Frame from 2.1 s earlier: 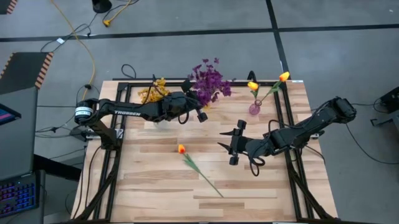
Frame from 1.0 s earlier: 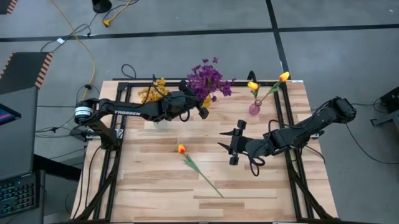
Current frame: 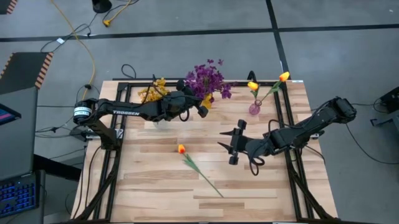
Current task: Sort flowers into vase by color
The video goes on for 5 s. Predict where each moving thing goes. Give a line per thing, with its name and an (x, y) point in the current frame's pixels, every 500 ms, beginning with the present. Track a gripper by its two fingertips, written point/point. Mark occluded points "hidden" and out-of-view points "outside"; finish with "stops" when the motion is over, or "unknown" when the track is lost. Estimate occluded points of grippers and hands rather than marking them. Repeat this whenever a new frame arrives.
robot's right gripper: (218, 142)/(220, 133) (220, 144)/(223, 136) (228, 158)/(230, 151) (222, 163)/(224, 157) (221, 137)/(225, 133) (229, 130)/(233, 127) (218, 121)/(222, 118) (215, 119)/(219, 116) (213, 115)/(220, 109) (213, 115)/(219, 109) (210, 110)/(217, 104)

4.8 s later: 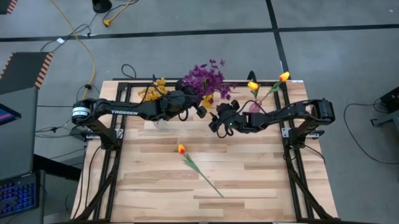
robot's right gripper: (210, 112)/(217, 106) (210, 107)/(217, 102) (208, 109)/(214, 104) (206, 104)/(213, 99) (204, 102)/(211, 96) (204, 100)/(210, 94) (205, 98)/(211, 92) (206, 97)/(213, 92) (203, 97)/(210, 92) stops

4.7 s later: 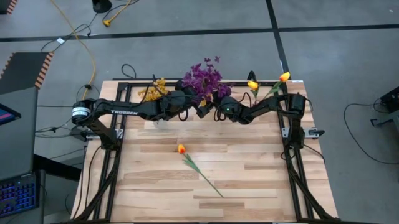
purple flower sprig: (201, 82) (201, 82) (201, 82) (201, 82) (201, 82) (201, 83) (200, 86) (200, 88) (199, 90) stops
yellow glass vase: (204, 100) (204, 100) (204, 100) (205, 100) (205, 100) (204, 102) (202, 106) (201, 111) stops
robot's left gripper: (205, 91)/(205, 92) (205, 91)/(205, 92) (205, 91)/(205, 92) (205, 91)/(205, 92) (205, 91)/(205, 92) (205, 92)/(205, 92) (205, 93)/(206, 94) (205, 99)/(205, 100) (204, 102)/(205, 103) stops
robot's right gripper: (203, 95)/(208, 91) (204, 94)/(207, 92) (202, 95)/(207, 92) (199, 94)/(206, 89) (199, 92)/(206, 87) (199, 95)/(203, 92) (196, 103)/(201, 99) (196, 110)/(200, 106) stops

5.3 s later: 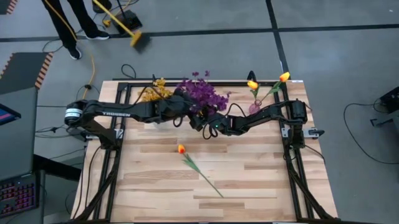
robot's left gripper: (200, 102)/(203, 106) (200, 101)/(202, 105) (200, 103)/(200, 103) (201, 103)/(202, 105) (200, 102)/(203, 107) (196, 101)/(199, 107) (195, 101)/(198, 107) (195, 100)/(198, 107) (190, 97)/(193, 104) (180, 102)/(182, 110) (179, 110)/(181, 119)
robot's right gripper: (197, 112)/(202, 107) (197, 112)/(202, 107) (197, 112)/(202, 107) (197, 111)/(202, 107) (197, 112)/(202, 106) (197, 113)/(203, 107) (201, 112)/(207, 106) (205, 116)/(210, 109) (213, 123)/(218, 116) (209, 140)/(213, 132) (196, 155)/(199, 146)

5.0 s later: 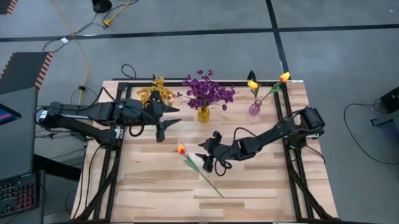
orange tulip with green stem: (194, 166) (194, 166) (195, 166) (196, 166) (200, 158) (207, 151) (227, 143) (249, 137) (256, 132) (260, 127) (264, 122)
robot's left gripper: (179, 110)/(181, 119) (179, 111)/(181, 119) (179, 112)/(180, 120) (178, 112)/(180, 120) (178, 112)/(180, 120) (172, 114)/(173, 123) (172, 127)/(173, 135) (178, 136)/(178, 144) (178, 137)/(178, 144) (177, 132)/(179, 139) (178, 127)/(179, 134)
robot's right gripper: (196, 155)/(199, 146) (186, 164)/(189, 156) (182, 162)/(185, 154) (186, 160)/(189, 152) (189, 156)/(190, 155) (196, 150)/(197, 149) (216, 140)/(216, 139) (241, 130)/(242, 130) (257, 120)/(257, 119) (261, 110)/(261, 110) (257, 111)/(257, 111)

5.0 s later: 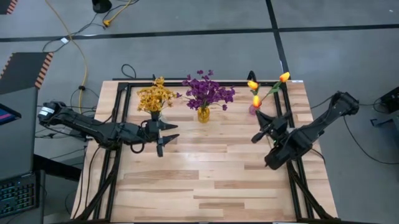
orange tulip with green stem: (264, 122) (269, 111) (274, 100) (280, 90) (276, 86) (265, 84) (263, 86) (268, 90) (272, 95) (267, 92) (264, 90)
robot's right gripper: (257, 111)/(257, 111) (245, 117)/(246, 117) (258, 94)/(259, 94) (279, 82)/(280, 82) (278, 77)/(279, 77) (251, 75)/(252, 74) (269, 81)/(269, 80) (270, 87)/(271, 86) (269, 91)/(270, 91) (265, 88)/(266, 87) (261, 85)/(262, 84)

